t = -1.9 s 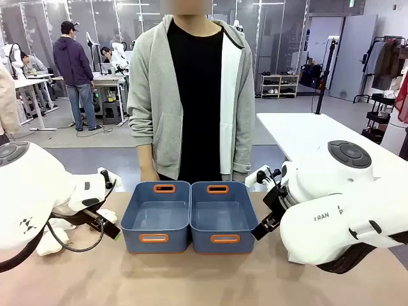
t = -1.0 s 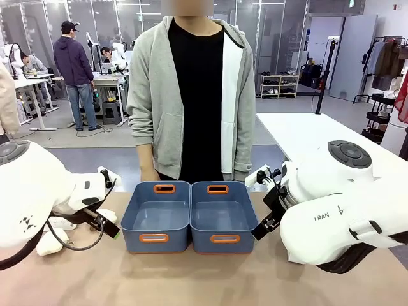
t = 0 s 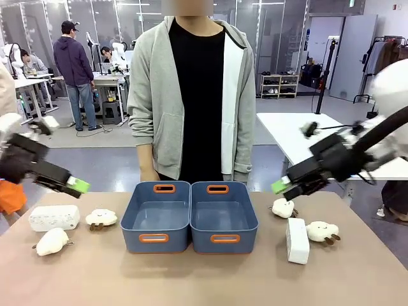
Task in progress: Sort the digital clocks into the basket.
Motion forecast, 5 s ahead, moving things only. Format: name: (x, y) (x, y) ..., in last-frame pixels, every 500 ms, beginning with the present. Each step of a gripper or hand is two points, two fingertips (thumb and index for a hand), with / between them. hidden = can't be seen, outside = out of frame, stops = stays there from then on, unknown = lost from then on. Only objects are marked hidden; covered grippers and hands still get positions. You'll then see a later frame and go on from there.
white cloud plush toy: (101, 219) (101, 219) (101, 219) (101, 219) (111, 211) (122, 205) (142, 212) (162, 219) stops
hand on the left: (159, 187)/(154, 193) (161, 187)/(155, 193) (140, 183)/(134, 191) (119, 179)/(113, 188) (121, 195)/(113, 200) (129, 208)/(119, 211) (153, 210)/(145, 220) (178, 212)/(172, 228) (182, 169)/(180, 179) (155, 181)/(151, 188) (173, 187)/(168, 194)
hand on the right: outside outside outside (245, 196)/(249, 201) (246, 191)/(249, 196) (248, 187)/(250, 192) (250, 185)/(250, 191) (252, 182)/(250, 189) (245, 181)/(245, 187) (247, 180)/(247, 187) (249, 184)/(248, 190)
robot's left gripper: (86, 190)/(82, 194) (1, 185)/(8, 199) outside outside stops
robot's right gripper: (285, 199)/(275, 190) (356, 200)/(357, 178) outside outside outside outside outside (406, 198)/(399, 174) (340, 212)/(311, 198) (329, 230)/(298, 220) (319, 242)/(288, 233)

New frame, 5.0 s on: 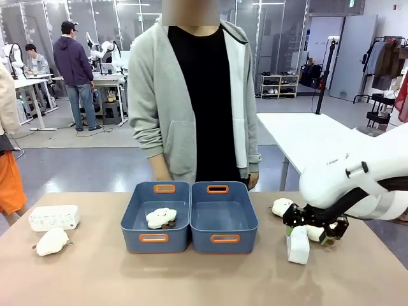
white digital clock: (297, 240) (301, 242) (288, 222) (251, 210) (226, 208) (220, 215) (218, 216) stops
white cloud plush toy: (284, 208) (284, 208) (284, 208) hidden hidden hidden hidden (162, 208) (165, 218) (172, 221) (175, 222)
hand on the left: (173, 187)/(168, 194) (187, 187)/(182, 193) (192, 180)/(187, 188) (189, 179)/(184, 186) (183, 178)/(178, 185) (174, 178)/(170, 185) (168, 177)/(164, 184) (163, 177)/(158, 184) (162, 179)/(157, 186) (163, 186)/(157, 193) (157, 192)/(151, 198)
hand on the right: (249, 184)/(248, 190) (259, 187)/(261, 193) (267, 189)/(276, 194) outside outside outside outside (152, 198)/(159, 208) (166, 194)/(164, 208) (227, 178)/(229, 187) outside
robot's right gripper: (319, 242)/(288, 233) (300, 255)/(294, 254) (296, 236)/(280, 233) (251, 209)/(236, 208) (235, 213)/(216, 213) (238, 209)/(213, 208) (239, 209)/(213, 208) (239, 209)/(213, 208) (230, 209)/(204, 202) (289, 204)/(280, 178) (391, 208)/(407, 174)

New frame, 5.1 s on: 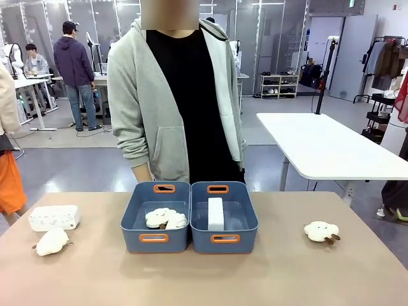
white cloud plush toy: (52, 242) (52, 242) (52, 242) (52, 242) (52, 242) (52, 242) (52, 242) (65, 241) (111, 221) (164, 196) (171, 202)
hand on the left: (155, 193)/(149, 199) (167, 185)/(160, 191) (177, 180)/(171, 186) (187, 177)/(183, 181) (187, 177)/(182, 183) (173, 179)/(168, 186) (116, 201)/(98, 211) (90, 222)/(72, 237) (123, 214)/(111, 230) (173, 182)/(163, 195) (180, 171)/(170, 184)
hand on the right: outside (252, 178)/(251, 184) (257, 185)/(258, 191) (262, 193)/(266, 199) (263, 196)/(268, 201) (252, 196)/(255, 201) (241, 192)/(244, 198) (237, 188)/(240, 194) (240, 186)/(243, 192) (250, 188)/(253, 193) (264, 189)/(267, 194)
robot's left gripper: outside outside outside outside (19, 200)/(20, 183) (13, 199)/(16, 181) (0, 201)/(9, 176) outside outside outside (31, 202)/(44, 182)

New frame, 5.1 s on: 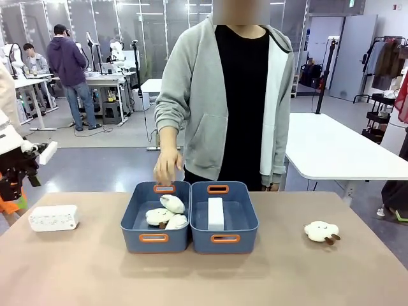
white digital clock: (55, 218) (55, 218) (55, 218) (55, 218) (54, 218) (53, 212) (61, 190) (90, 164) (168, 158) (197, 162) (181, 139)
white cloud plush toy: (322, 232) (322, 232) (322, 232) (322, 232) (322, 232) (322, 232) (322, 232) (319, 230) (303, 217) (281, 200) (258, 178)
hand on the left: (181, 169)/(171, 182) (185, 173)/(183, 181) (173, 184)/(167, 190) (168, 187)/(162, 194) (175, 186)/(169, 192) (185, 182)/(180, 189) (187, 179)/(182, 184) (186, 175)/(182, 181) (178, 176)/(174, 182) (170, 178)/(166, 184) (166, 179)/(161, 185)
hand on the right: (267, 189)/(270, 194) (262, 190)/(265, 195) (251, 189)/(253, 194) (248, 189)/(251, 194) (249, 189)/(251, 195) (253, 183)/(252, 190) (278, 196)/(286, 205) (305, 218)/(326, 227) (292, 209)/(307, 221) (272, 193)/(285, 203) (252, 170)/(258, 187)
robot's left gripper: (26, 206)/(40, 186) (31, 218)/(45, 200) (45, 223)/(58, 206) (48, 227)/(59, 210) (53, 225)/(56, 222) (54, 223)/(55, 220) (56, 194)/(60, 185) (91, 172)/(93, 164) (172, 168)/(172, 158) (207, 180)/(205, 172) (172, 137)/(170, 131)

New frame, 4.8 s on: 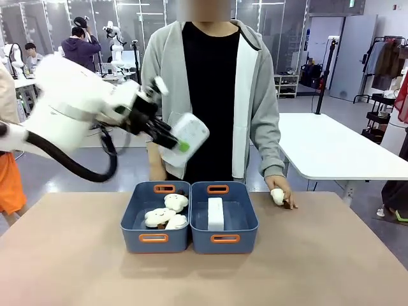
white digital clock: (184, 140) (175, 138) (27, 31) (16, 56) (87, 99) (176, 147) (208, 179) (206, 183) (225, 200) (237, 219) (239, 222)
white cloud plush toy: (279, 196) (226, 151) (156, 207) (153, 203) stops
hand on the left: (166, 179)/(162, 185) (164, 178)/(160, 185) (162, 177)/(157, 184) (173, 180)/(168, 186) (191, 185)/(186, 191) (181, 181)/(175, 188) (166, 184)/(160, 190) (167, 182)/(161, 189) (170, 182)/(164, 189) (178, 182)/(173, 189) (176, 183)/(171, 190)
hand on the right: (271, 191)/(285, 200) (223, 140)/(218, 168) (155, 197)/(150, 210) (236, 169)/(237, 183) (284, 179)/(287, 186) (260, 179)/(259, 185) (253, 177)/(252, 182) (250, 179)/(249, 185) (248, 187)/(250, 193) (254, 192)/(258, 198) (253, 194)/(256, 199)
robot's left gripper: (191, 152)/(188, 145) (179, 145)/(177, 139) (49, 33)/(47, 31) outside (88, 105)/(89, 100) (192, 161)/(190, 153) (213, 189)/(210, 182) (211, 191)/(207, 185) (212, 193)/(204, 182) stops

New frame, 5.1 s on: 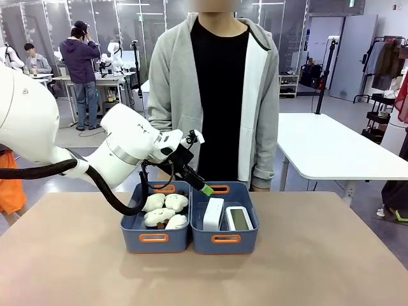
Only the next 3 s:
hand on the left: (175, 183)/(170, 190) (154, 186)/(147, 192) (152, 185)/(145, 192) (159, 184)/(154, 191) (163, 184)/(158, 191) stops
robot's left gripper: (211, 193)/(204, 183) (211, 193)/(204, 183) (208, 187)/(200, 179) (175, 161)/(171, 170) (99, 175)/(101, 191) (44, 180)/(51, 199) (56, 183)/(62, 202)

